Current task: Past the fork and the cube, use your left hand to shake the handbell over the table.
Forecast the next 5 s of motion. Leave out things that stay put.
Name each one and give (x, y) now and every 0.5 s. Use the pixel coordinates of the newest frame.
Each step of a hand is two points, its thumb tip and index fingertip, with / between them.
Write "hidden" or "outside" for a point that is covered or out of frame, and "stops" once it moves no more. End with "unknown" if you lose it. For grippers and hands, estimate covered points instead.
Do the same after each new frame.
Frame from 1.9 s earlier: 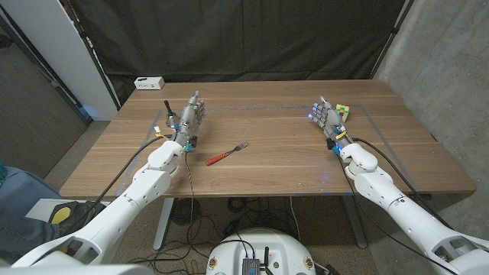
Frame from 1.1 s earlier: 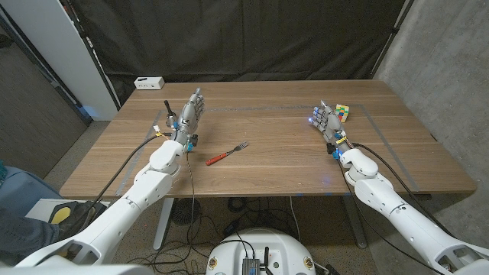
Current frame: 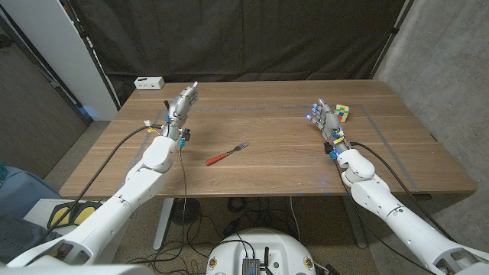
left robot hand: (196, 82)/(197, 89) (192, 80)/(190, 83) (187, 77)/(184, 76) (184, 72)/(178, 70) (181, 68)/(172, 64) (176, 65)/(165, 60) (170, 65)/(156, 58) (165, 66)/(149, 57) (161, 67)/(142, 56) (158, 69)/(138, 56) (157, 73)/(139, 60)

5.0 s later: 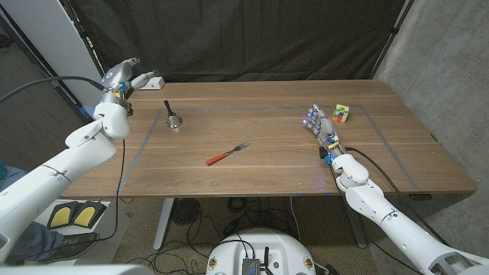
left robot hand: (157, 73)/(139, 60) (155, 77)/(142, 65) (155, 82)/(147, 72) (155, 86)/(150, 75) (156, 89)/(154, 78) (158, 94)/(160, 83) (161, 99)/(164, 88) (164, 102)/(167, 92) (167, 105)/(170, 96) (168, 108)/(173, 100) (169, 111)/(174, 104)

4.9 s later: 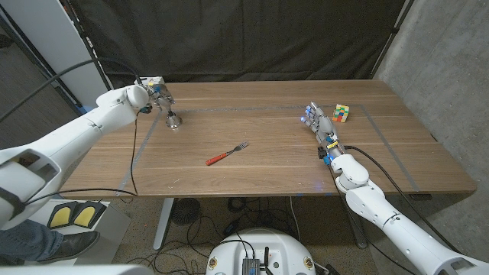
silver handbell with black handle: (172, 116) (172, 116) (172, 116) (171, 116) (171, 115) (171, 111) (179, 107) (199, 102) (222, 95) (230, 79) (237, 82)
left robot hand: (169, 110)/(173, 103) (170, 113)/(175, 108) (170, 114)/(175, 110) (170, 114)/(174, 111) (169, 112)/(173, 109) (168, 108)/(173, 105) (176, 104)/(181, 101) (194, 99)/(200, 96) (215, 91)/(220, 88) (222, 77)/(225, 73) (229, 78)/(233, 74)

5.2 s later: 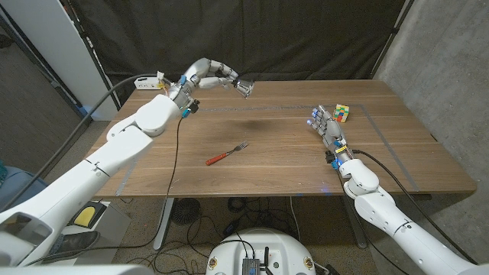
silver handbell with black handle: (240, 86) (233, 112) (200, 120) hidden (164, 88) (176, 92) (200, 99) (231, 104) (246, 90) (236, 75) (230, 86)
left robot hand: (231, 80)/(236, 77) (230, 108)/(235, 105) (198, 116)/(203, 113) (172, 107)/(175, 103) (166, 88)/(167, 82) (176, 90)/(178, 85) (198, 95)/(202, 91) (225, 100)/(231, 97) (238, 88)/(242, 83) (227, 73)/(230, 68) (223, 82)/(227, 78)

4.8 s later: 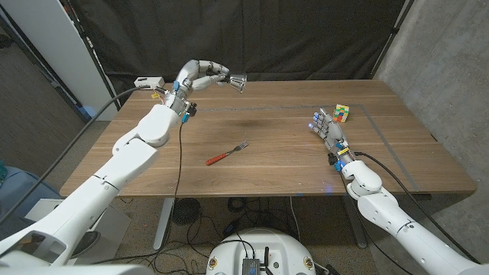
silver handbell with black handle: (233, 80) (225, 96) (202, 105) hidden (157, 89) (159, 86) (176, 89) (198, 92) (208, 97) (209, 101) (208, 105)
left robot hand: (225, 77)/(228, 73) (219, 92)/(224, 89) (199, 101)/(204, 98) (179, 107)/(183, 103) (164, 95)/(164, 90) (160, 86)/(161, 80) (175, 88)/(178, 83) (193, 90)/(198, 85) (202, 94)/(207, 90) (204, 97)/(209, 93) (204, 100)/(209, 97)

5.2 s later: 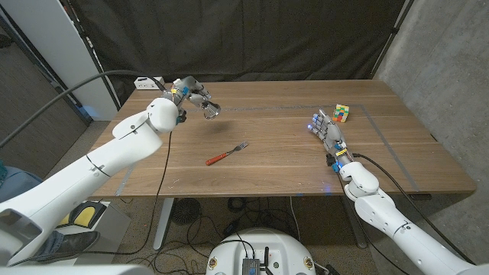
silver handbell with black handle: (208, 106) (206, 108) (204, 108) (205, 109) (207, 112) (208, 115) (209, 118) (210, 121) (212, 122) (216, 124) (217, 124)
left robot hand: (204, 102)/(209, 98) (203, 103)/(209, 100) (203, 103)/(209, 101) (203, 104)/(209, 101) (205, 107)/(211, 105) (205, 110)/(212, 108) (206, 114)/(212, 112) (208, 115)/(214, 113) (211, 117)/(216, 114) (214, 119)/(220, 116) (215, 120)/(221, 117)

